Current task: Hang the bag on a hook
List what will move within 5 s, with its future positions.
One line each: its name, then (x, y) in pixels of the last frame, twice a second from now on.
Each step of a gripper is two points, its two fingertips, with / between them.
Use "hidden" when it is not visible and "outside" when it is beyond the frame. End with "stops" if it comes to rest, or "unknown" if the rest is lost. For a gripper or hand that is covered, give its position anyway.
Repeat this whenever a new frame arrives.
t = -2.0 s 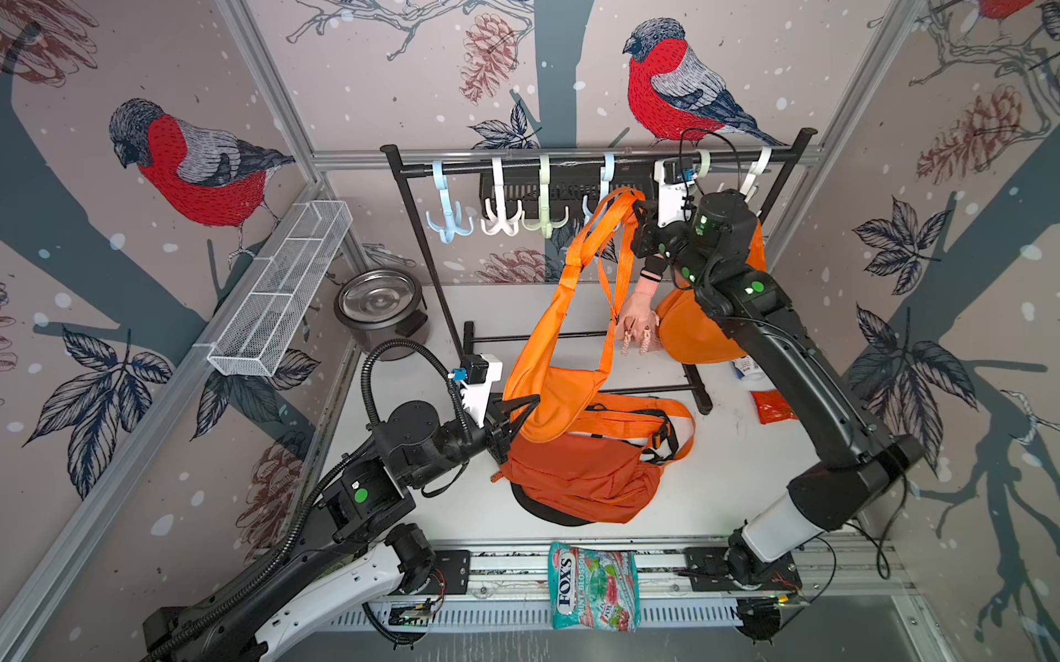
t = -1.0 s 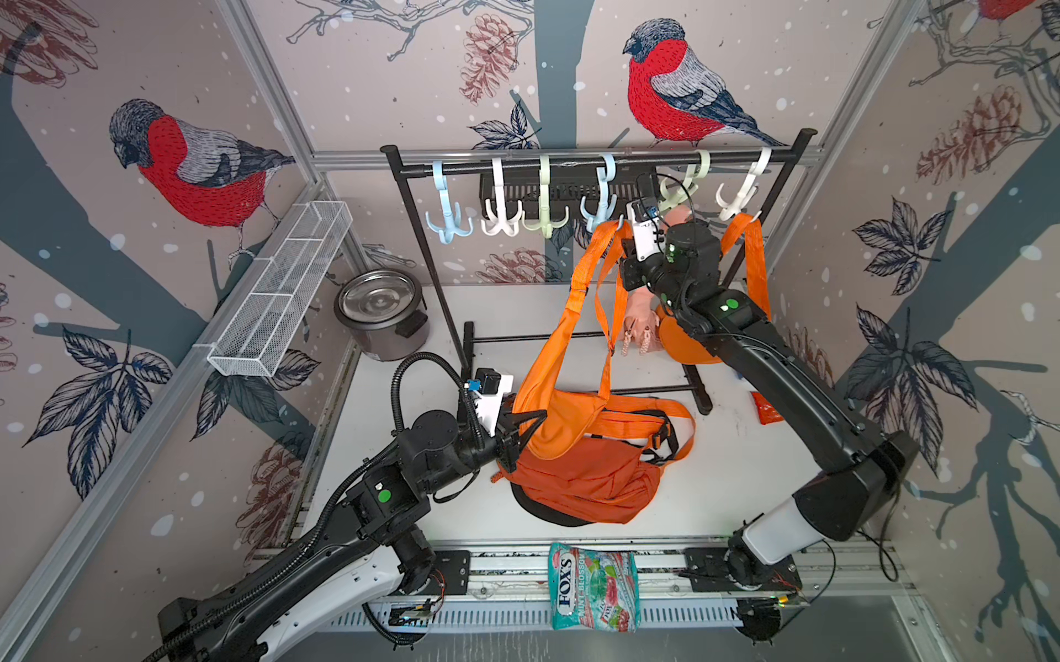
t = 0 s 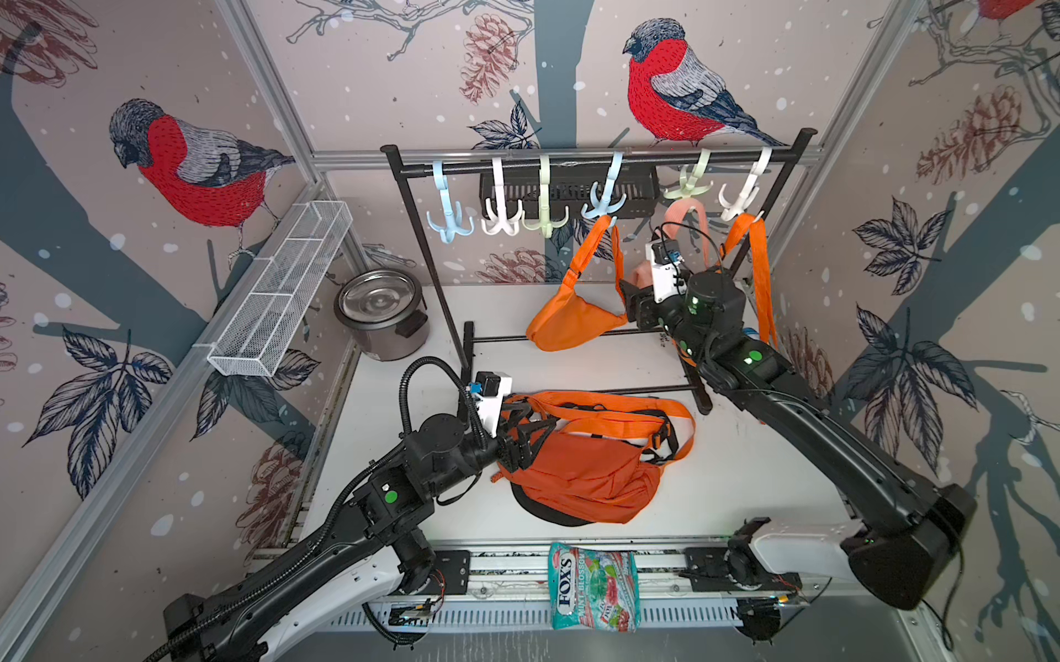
bright orange crescent bag: (576, 308) (574, 319) (593, 326) stops
rust orange sling bag: (583, 457) (583, 457) (583, 457) (579, 453) (575, 440) (571, 403) (590, 376) (584, 390) (584, 396) (585, 408) (585, 418)
robot's left gripper: (531, 406)/(554, 422) (505, 391)/(533, 402) (487, 387)/(516, 389) (481, 386)/(510, 387) (469, 387)/(496, 389) (513, 383)/(537, 394) (572, 393)/(595, 412) (593, 381)/(599, 385) (592, 386)/(595, 389) (597, 414)/(598, 418) (599, 430)/(599, 434)
robot's right gripper: (621, 282)/(654, 270) (579, 343)/(611, 313) (558, 467)/(573, 428) (556, 497)/(567, 462) (557, 474)/(557, 472) (581, 407)/(582, 405) (593, 397)/(594, 395) (587, 416)/(593, 409) (627, 394)/(656, 372) (620, 406)/(646, 370) (593, 405)/(619, 367)

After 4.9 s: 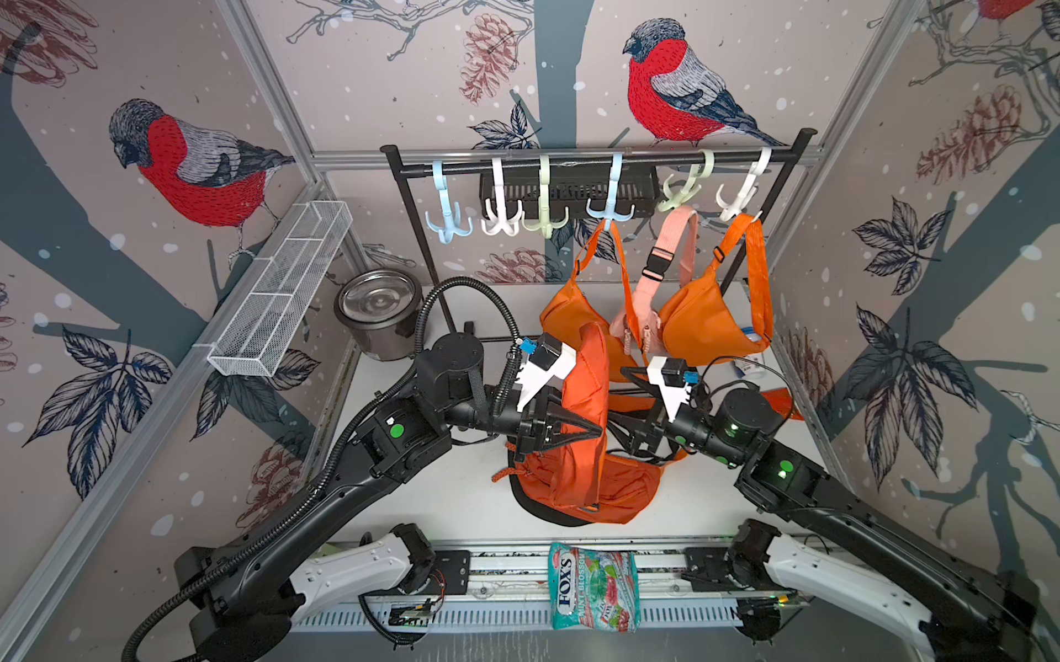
rust orange sling bag: (586, 417) (581, 424) (579, 426) (576, 428) (568, 431) (563, 424) (547, 391) (530, 354) (531, 346) (540, 351) (548, 331)
robot's left gripper: (600, 427)/(600, 432) (593, 435)/(593, 440) (585, 438)/(585, 444) (585, 440)/(585, 445) (571, 435)/(571, 440) (555, 427)/(556, 433) (538, 414)/(539, 419) (520, 372)/(524, 375) (533, 370)/(536, 372) (546, 379)/(549, 381) (538, 374)/(564, 388)
robot's right gripper: (597, 411)/(621, 371) (583, 389)/(609, 361) (611, 354)/(619, 349) (592, 361)/(605, 352) (599, 349)/(600, 348) (619, 308)/(623, 306) (608, 268)/(614, 265) (563, 221)/(566, 219) (549, 223)/(551, 221) (561, 239)/(568, 235) (572, 258)/(602, 243)

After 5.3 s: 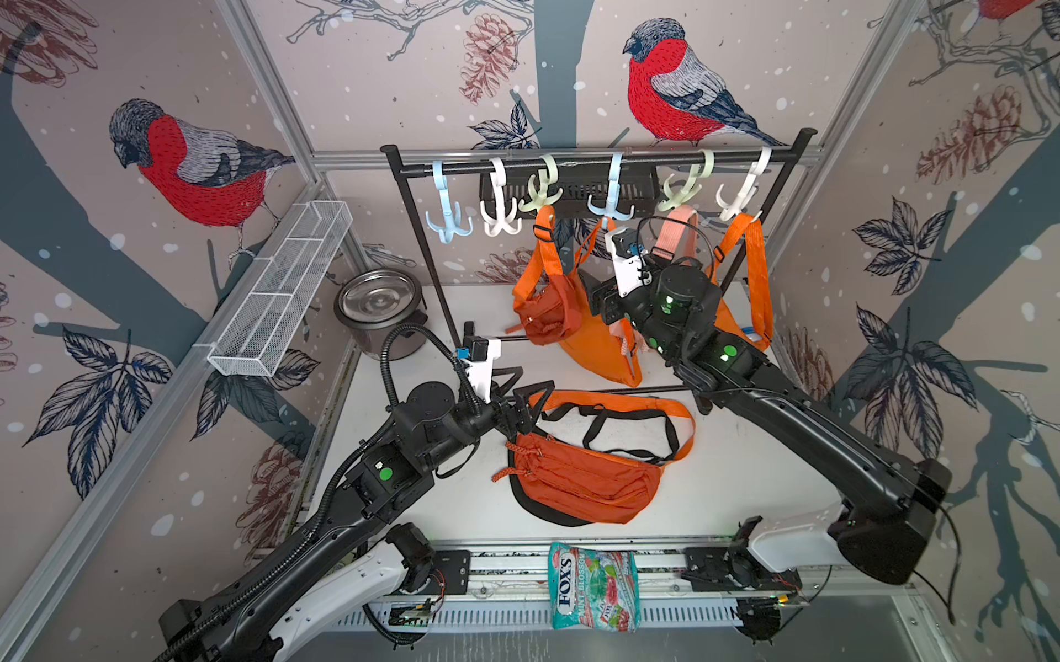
rust orange sling bag: (548, 296) (542, 299) (540, 324) (537, 305) (540, 314) (541, 315) (536, 303) (537, 310) (537, 307) (537, 305) (537, 314)
rust orange zippered waist bag: (590, 468) (590, 468) (590, 468) (589, 467) (587, 464) (592, 454) (613, 428) (618, 428) (606, 446) (598, 449) (588, 446)
robot's left gripper: (523, 370)/(552, 384) (519, 373)/(549, 386) (495, 383)/(522, 384) (489, 388)/(513, 386) (483, 389)/(508, 387) (480, 382)/(503, 384) (522, 389)/(541, 402) (576, 394)/(595, 412) (592, 396)/(605, 404) (596, 401)/(597, 403) (589, 404)/(590, 405)
robot's right gripper: (579, 271)/(615, 253) (575, 321)/(614, 292) (564, 439)/(588, 398) (564, 512)/(584, 467) (565, 516)/(580, 483) (568, 483)/(569, 482) (615, 406)/(615, 405) (613, 399)/(614, 398) (589, 432)/(589, 431) (598, 446)/(621, 406) (648, 402)/(685, 397)

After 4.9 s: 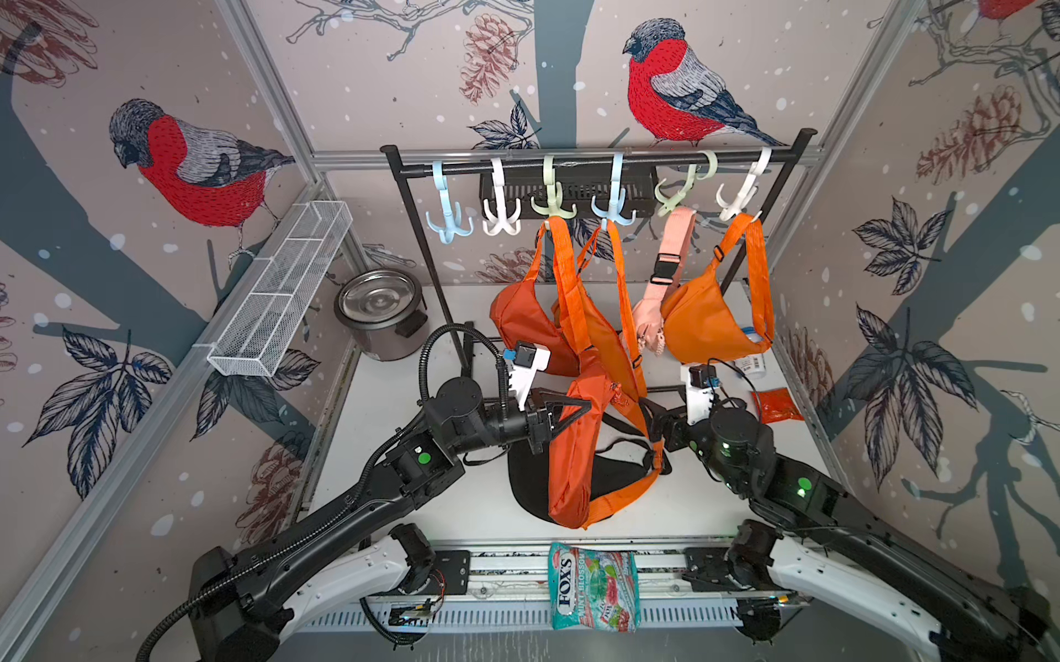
rust orange sling bag: (537, 316) (537, 305) (535, 308) (536, 308) (536, 308) (538, 311) (537, 309) (537, 308) (542, 308) (552, 307) (555, 304)
rust orange zippered waist bag: (588, 445) (586, 449) (583, 449) (556, 428) (529, 407) (510, 381) (502, 364) (500, 361) (512, 367) (521, 355) (525, 340)
white plastic hook: (500, 205) (500, 205) (500, 205) (500, 205) (500, 205) (500, 205) (500, 205) (501, 204) (509, 200) (533, 196) (531, 192)
pale green plastic hook: (553, 194) (553, 192) (553, 192) (553, 192) (553, 192) (553, 192) (553, 192) (554, 192) (560, 191) (573, 189) (576, 190)
robot's left gripper: (589, 403)/(590, 405) (589, 403)/(590, 405) (583, 408)/(584, 410) (551, 415)/(552, 417) (507, 421)/(508, 424) (492, 410)/(493, 412) (492, 392)/(494, 394) (491, 391)/(493, 393) (509, 402)/(511, 404) (490, 395)/(513, 408) (458, 389)/(487, 398)
robot's right gripper: (640, 399)/(677, 389) (646, 430)/(679, 430) (654, 435)/(656, 435) (655, 398)/(656, 398) (627, 318)/(629, 318) (568, 230)/(570, 229) (542, 206)/(544, 205) (532, 222)/(533, 221) (544, 246)/(549, 243) (563, 252)/(572, 248) (571, 265)/(596, 253)

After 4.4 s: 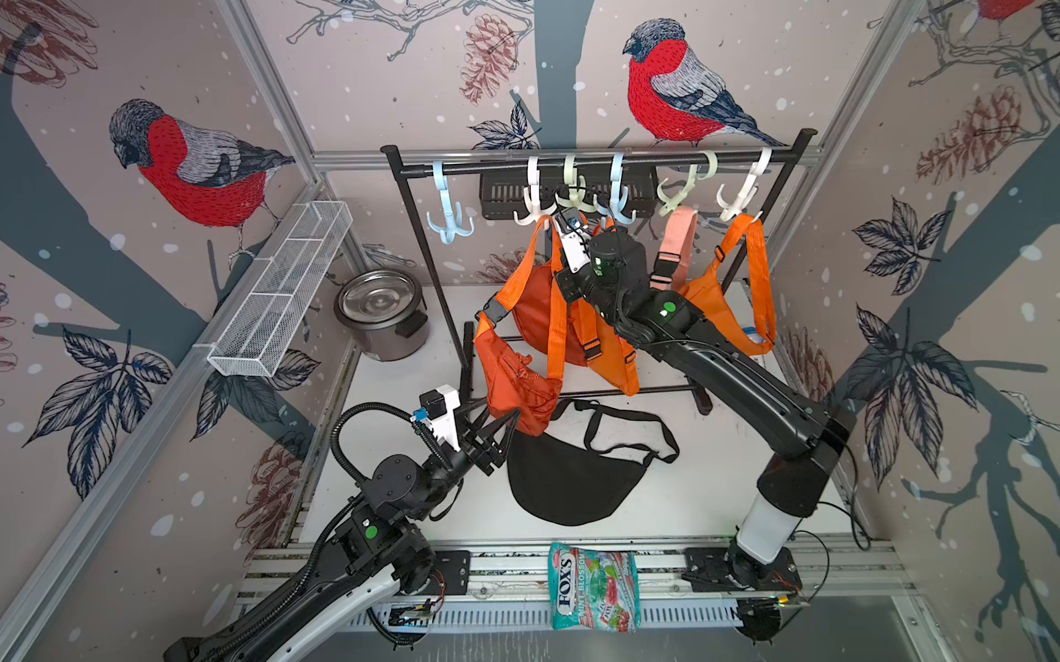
rust orange zippered waist bag: (520, 357) (525, 343) (529, 329) (541, 343) (541, 325) (540, 322) (541, 324) stops
black crescent bag: (576, 468) (576, 468) (576, 468) (576, 468) (575, 466) (574, 462) (573, 458) (570, 447) (564, 426) (559, 409) (565, 409)
robot's left gripper: (497, 396)/(519, 410) (459, 389)/(487, 399) (462, 389)/(492, 398) (471, 390)/(502, 399) (463, 390)/(498, 390) (461, 393)/(492, 387) (455, 389)/(486, 384) (461, 381)/(491, 380) (522, 392)/(545, 397) (552, 385)/(560, 388) (550, 396)/(552, 397)
robot's right gripper: (561, 251)/(568, 247) (573, 260)/(594, 250) (563, 296)/(601, 274) (554, 430)/(579, 392) (546, 518)/(563, 476) (546, 521)/(557, 495) (545, 507)/(546, 505) (558, 452)/(559, 450) (577, 416)/(579, 414) (553, 428)/(555, 426) (593, 413)/(618, 385)

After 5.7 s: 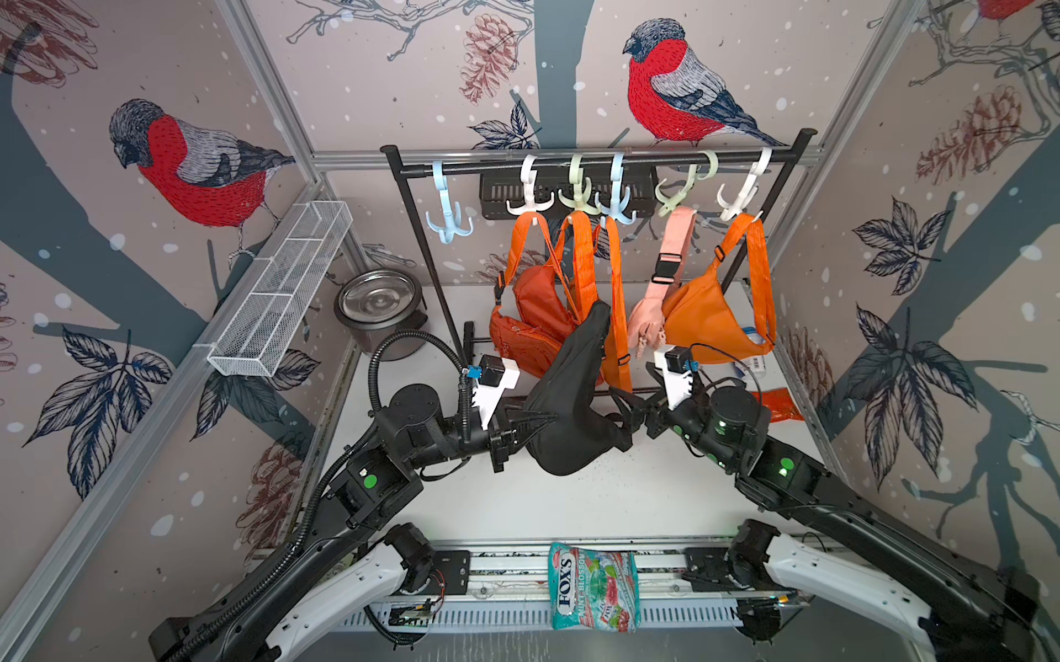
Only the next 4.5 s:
black crescent bag: (573, 409) (570, 410) (547, 395) (505, 370) (479, 354) (474, 345) (477, 347) (480, 351) (483, 359) (490, 365)
robot's left gripper: (555, 415)/(556, 417) (551, 418)/(552, 420) (531, 417)/(532, 420) (486, 390)/(488, 392) (466, 378)/(468, 380) (462, 366)/(464, 367) (458, 361)/(460, 362) (473, 373)/(475, 374) (474, 383)/(476, 383) (483, 388)/(486, 388)
robot's right gripper: (611, 388)/(646, 366) (595, 369)/(616, 351) (603, 328)/(604, 328) (567, 271)/(569, 271) (512, 221)/(513, 220) (490, 206)/(492, 205) (476, 207)/(477, 207) (473, 228)/(475, 227) (469, 242)/(471, 241) (489, 255)/(491, 254)

